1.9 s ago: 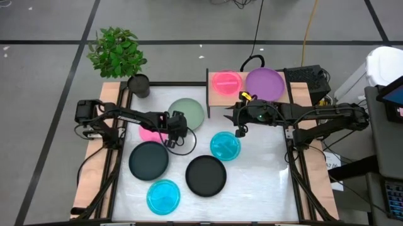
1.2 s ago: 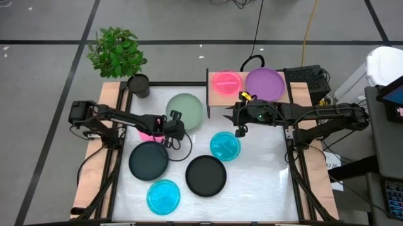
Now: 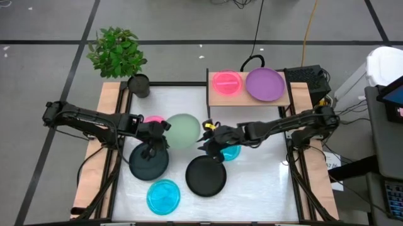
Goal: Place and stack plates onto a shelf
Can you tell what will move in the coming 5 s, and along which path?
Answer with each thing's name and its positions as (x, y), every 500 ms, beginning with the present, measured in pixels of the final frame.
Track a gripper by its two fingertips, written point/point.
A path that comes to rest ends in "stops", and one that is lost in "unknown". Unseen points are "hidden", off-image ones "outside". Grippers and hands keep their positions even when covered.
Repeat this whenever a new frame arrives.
light green plate: (182, 131) (183, 131) (184, 132) (187, 127) (188, 126) (187, 127) (193, 123) (209, 106) (231, 88) (252, 76) (262, 76)
robot's left gripper: (168, 147)/(168, 147) (169, 147)/(169, 147) (171, 147)/(171, 147) (176, 136)/(175, 138) (183, 133)/(180, 144) (175, 121)/(175, 135) (165, 112)/(167, 126) (166, 116)/(169, 129) (174, 120)/(177, 133) (170, 121)/(172, 130) (171, 129)/(172, 137)
robot's right gripper: (197, 147)/(196, 142) (195, 146)/(193, 141) (197, 143)/(196, 140) (198, 143)/(198, 143) (194, 141)/(194, 141) (195, 145)/(195, 145) (200, 145)/(200, 145) (213, 129)/(213, 129) (233, 106)/(233, 106) (246, 94)/(246, 94) (254, 92)/(254, 92)

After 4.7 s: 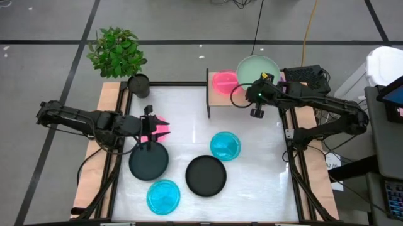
light green plate: (258, 75) (265, 77) (265, 78) (265, 79) (264, 80) stops
robot's left gripper: (170, 125)/(171, 132) (172, 131)/(173, 138) (172, 132)/(173, 139) (172, 132)/(173, 139) (172, 132)/(173, 139) (172, 132)/(172, 139) (170, 133)/(171, 140) (162, 135)/(163, 141) (167, 128)/(168, 134) (164, 125)/(166, 131) (152, 122)/(155, 127)
robot's right gripper: (250, 93)/(250, 93) (257, 92)/(257, 92) (256, 92)/(256, 92) (256, 93)/(256, 93) (255, 93)/(255, 93) (254, 95)/(256, 91) (251, 101)/(253, 97) (237, 121)/(238, 116) (236, 125)/(236, 120) stops

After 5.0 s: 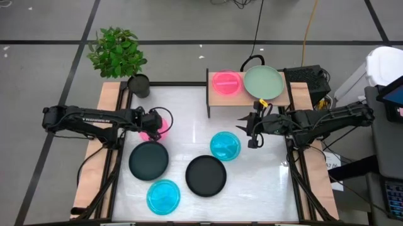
translucent pink plate: (154, 129) (154, 129) (154, 129) (154, 129) (154, 129) (154, 129) (153, 128) (155, 126) (159, 124) (163, 119) (173, 115)
robot's left gripper: (152, 122)/(155, 127) (157, 124)/(160, 129) (159, 126)/(163, 131) (163, 128)/(167, 132) (165, 132)/(169, 136) (164, 133)/(168, 137) (163, 133)/(165, 136) (164, 134)/(164, 135) (164, 133)/(164, 133) (168, 130)/(168, 130) (173, 129)/(173, 129)

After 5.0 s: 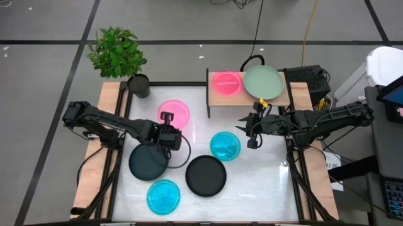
translucent pink plate: (173, 115) (188, 111) (203, 97) (216, 91) (224, 87) (225, 83) (226, 80) (226, 76) (226, 76) (226, 79) (225, 83)
robot's left gripper: (173, 129)/(173, 129) (182, 127)/(182, 127) (195, 111)/(195, 111) (208, 106)/(208, 106) (217, 100)/(217, 100) (218, 97)/(218, 98) (222, 93)/(222, 94) (221, 91)/(221, 91) (221, 90)/(221, 90) (222, 88)/(222, 91) (220, 97)/(220, 100)
robot's right gripper: (236, 126)/(237, 121) (237, 127)/(238, 121) (241, 129)/(242, 124) (244, 130)/(245, 125) stops

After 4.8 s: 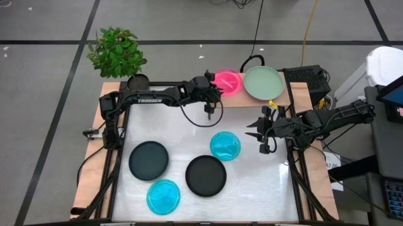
black plate: (206, 176) (206, 176) (206, 176) (206, 176) (206, 176) (206, 176) (206, 175) (209, 169) (208, 165) (205, 160) (207, 143)
robot's left gripper: (223, 90)/(223, 93) (215, 106)/(214, 109) (185, 135)/(185, 138) (176, 146)/(176, 149) stops
robot's right gripper: (245, 133)/(246, 128) (245, 133)/(246, 128) (238, 138)/(239, 132) (232, 162)/(232, 157) (223, 184)/(222, 179) (224, 189)/(222, 184) (225, 187)/(223, 183) (224, 184)/(222, 183) (219, 182)/(219, 182) (217, 179)/(217, 179) (216, 165)/(216, 165)

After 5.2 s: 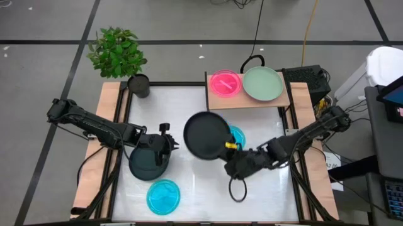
black plate: (207, 136) (221, 107) (240, 83) (249, 76) (256, 75) (260, 78) (262, 81) stops
robot's right gripper: (217, 156)/(217, 156) (226, 129)/(226, 129) (240, 105)/(240, 105) (249, 95)/(249, 95) (252, 93)/(252, 93) (256, 95)/(256, 95) (257, 95)/(257, 95) (256, 96)/(258, 93) (250, 107)/(252, 103) (238, 140)/(238, 135) (239, 155)/(240, 150)

